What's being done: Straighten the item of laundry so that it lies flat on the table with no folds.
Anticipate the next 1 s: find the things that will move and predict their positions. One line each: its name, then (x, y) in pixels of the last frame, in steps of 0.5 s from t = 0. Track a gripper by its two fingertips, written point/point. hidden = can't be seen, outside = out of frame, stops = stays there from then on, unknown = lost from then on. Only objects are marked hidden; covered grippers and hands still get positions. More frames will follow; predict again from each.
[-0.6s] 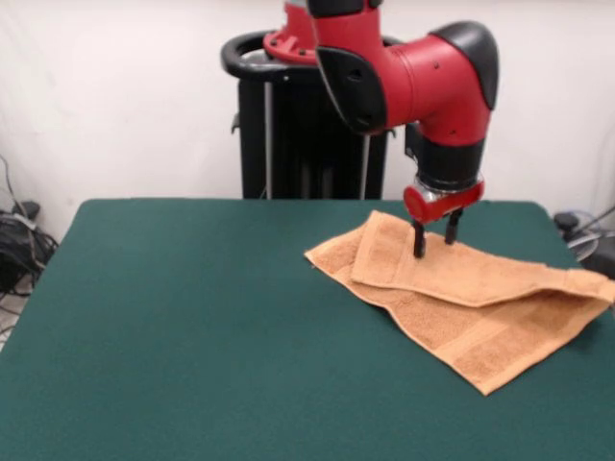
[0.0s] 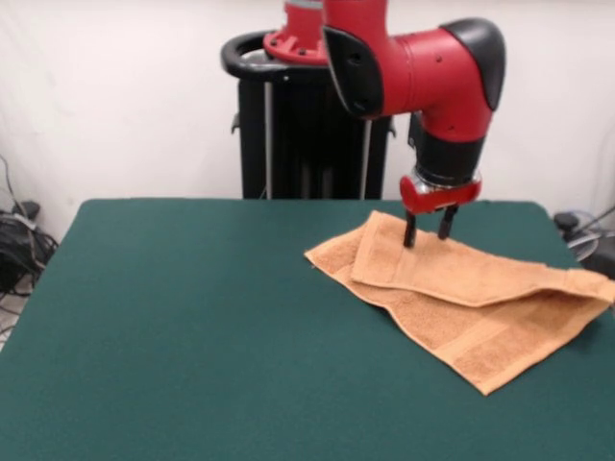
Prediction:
gripper: (441, 238)/(418, 244) (436, 245)/(413, 251) (436, 251)/(413, 256)

